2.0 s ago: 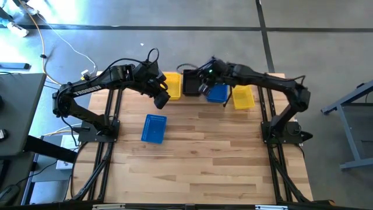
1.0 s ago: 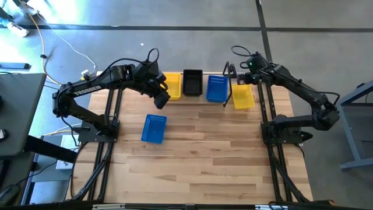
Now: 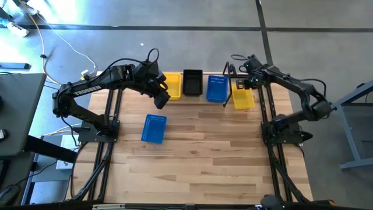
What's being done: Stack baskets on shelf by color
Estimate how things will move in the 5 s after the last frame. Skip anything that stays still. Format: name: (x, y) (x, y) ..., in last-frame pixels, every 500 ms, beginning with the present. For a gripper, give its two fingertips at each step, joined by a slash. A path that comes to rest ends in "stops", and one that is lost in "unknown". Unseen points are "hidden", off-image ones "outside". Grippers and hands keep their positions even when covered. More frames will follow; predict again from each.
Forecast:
yellow plastic basket: (243, 96) (243, 96) (243, 96) (243, 96) (243, 96) (243, 85) (246, 65) (235, 58) (217, 72) (198, 86) (190, 95)
robot's left gripper: (168, 94)/(170, 97) (168, 94)/(170, 97) (168, 94)/(170, 97) (168, 94)/(170, 97) (168, 94)/(170, 97) (168, 94)/(170, 97) (168, 94)/(170, 97) (168, 94)/(170, 98) (174, 99)/(175, 103) (182, 109)/(182, 113) (184, 111)/(184, 115)
robot's right gripper: (245, 87)/(248, 87) (246, 86)/(249, 86) (247, 89)/(250, 89) (247, 91)/(250, 91) (248, 92)/(249, 92) (252, 82)/(252, 82) (256, 63)/(257, 63) (247, 50)/(247, 50) (227, 67)/(227, 67) (207, 83)/(207, 83) (198, 90)/(198, 90)

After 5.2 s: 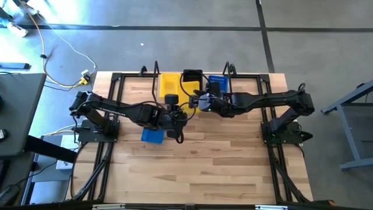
yellow plastic basket: (189, 97) (190, 94) (189, 95) (188, 97) (183, 93) (176, 85) (173, 82) (171, 83) stops
robot's left gripper: (183, 109)/(183, 113) (182, 108)/(182, 112) (182, 109)/(182, 109) (181, 110)/(181, 110) (174, 101)/(174, 101) (169, 95)/(169, 95) (163, 92)/(163, 92) (163, 89)/(163, 89) (164, 86)/(164, 90) (159, 107)/(159, 111) (148, 120)/(149, 123)
robot's right gripper: (197, 92)/(197, 92) (199, 89)/(199, 89) (199, 90)/(199, 90) (198, 87)/(201, 86) (206, 73)/(212, 71) (216, 62)/(222, 60) (216, 61)/(222, 59) (217, 61)/(222, 59) (215, 62)/(221, 60) (214, 63)/(220, 61) (212, 66)/(217, 64)

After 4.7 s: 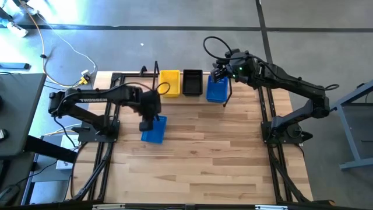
blue plastic basket: (154, 129) (154, 129) (154, 129) (153, 129) (152, 129) (152, 131) (166, 125) (173, 121) (177, 122) (180, 124) (184, 123)
robot's left gripper: (155, 115)/(154, 119) (144, 122)/(146, 126) (140, 123)/(143, 127) (143, 124)/(147, 127) (143, 124)/(145, 126) (145, 125)/(145, 125) (158, 121)/(158, 121) (165, 119)/(165, 119) (167, 124)/(167, 124) (173, 125)/(173, 125) (174, 123)/(174, 123)
robot's right gripper: (214, 64)/(219, 62) (211, 68)/(215, 65) (211, 78)/(216, 75) (211, 83)/(215, 80) (210, 86)/(214, 83) (208, 96)/(211, 92) (206, 120)/(207, 113) (192, 139)/(191, 132) (182, 145)/(180, 138) (182, 142)/(182, 136) (186, 137)/(186, 135)

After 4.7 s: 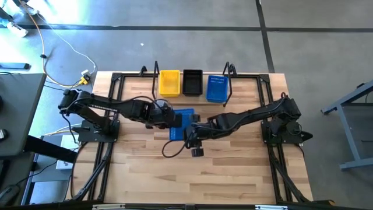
blue plastic basket: (182, 124) (185, 122) (189, 121) (194, 114) (207, 91) (218, 74) (216, 81) (216, 84) stops
robot's left gripper: (174, 125)/(174, 125) (174, 123)/(175, 123) (172, 118)/(176, 120) (170, 105)/(173, 108) (170, 99)/(173, 101) (172, 98)/(175, 99) (173, 97)/(176, 99) (173, 97)/(176, 99) (173, 97)/(176, 99) (173, 97)/(176, 99) (171, 96)/(173, 99)
robot's right gripper: (185, 141)/(185, 134) (186, 136)/(186, 135) (186, 135)/(186, 135) (194, 130)/(194, 130) (206, 103)/(206, 103) (216, 89)/(216, 89) (215, 93)/(215, 93) (216, 96)/(216, 96) (215, 95)/(215, 95) (215, 95)/(216, 92) (216, 94)/(218, 91)

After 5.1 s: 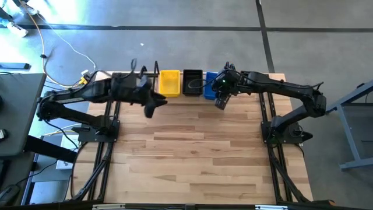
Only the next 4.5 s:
robot's left gripper: (167, 98)/(169, 101) (154, 117)/(154, 122) (145, 122)/(144, 127) (148, 125)/(147, 129) stops
robot's right gripper: (214, 94)/(215, 91) (196, 94)/(197, 91) (203, 87)/(204, 84) (239, 92)/(240, 88) (239, 107)/(240, 104) (237, 112)/(238, 109) stops

